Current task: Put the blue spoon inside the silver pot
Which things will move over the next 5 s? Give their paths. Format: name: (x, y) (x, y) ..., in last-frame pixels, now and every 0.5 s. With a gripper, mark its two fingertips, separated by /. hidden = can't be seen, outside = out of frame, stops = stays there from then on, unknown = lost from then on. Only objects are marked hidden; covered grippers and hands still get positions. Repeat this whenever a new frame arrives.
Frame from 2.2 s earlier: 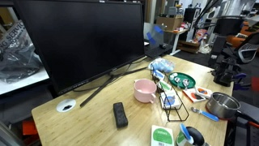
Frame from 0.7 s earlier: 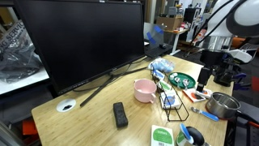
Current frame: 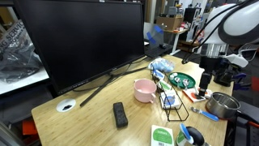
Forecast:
blue-handled spoon: (205, 114) (205, 114) (205, 114) (205, 114) (205, 114) (205, 114) (205, 114) (205, 114) (205, 114) (211, 114) (222, 115)
gripper: (204, 89)/(202, 95) (202, 97)/(201, 106) (200, 98)/(199, 106) (203, 105)/(201, 113) (201, 106)/(198, 114) (201, 106)/(199, 114) (201, 106)/(199, 115) (202, 108)/(200, 118) (202, 109)/(200, 114) (201, 110)/(200, 114) (206, 114)/(206, 118)

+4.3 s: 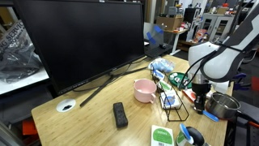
blue-handled spoon: (206, 114) (217, 114) (228, 115) (238, 115) (245, 109) (247, 101) (248, 95) (244, 99) (236, 102) (231, 103) (229, 103)
gripper: (202, 109)/(200, 113) (203, 113)/(202, 117) (212, 113)/(211, 117) (227, 111)/(229, 116) (233, 106)/(235, 111) (241, 98)/(242, 102) (244, 94)/(244, 97) (240, 98)/(239, 101) (229, 101)/(228, 104) (229, 103)/(228, 106) (225, 97)/(222, 103)

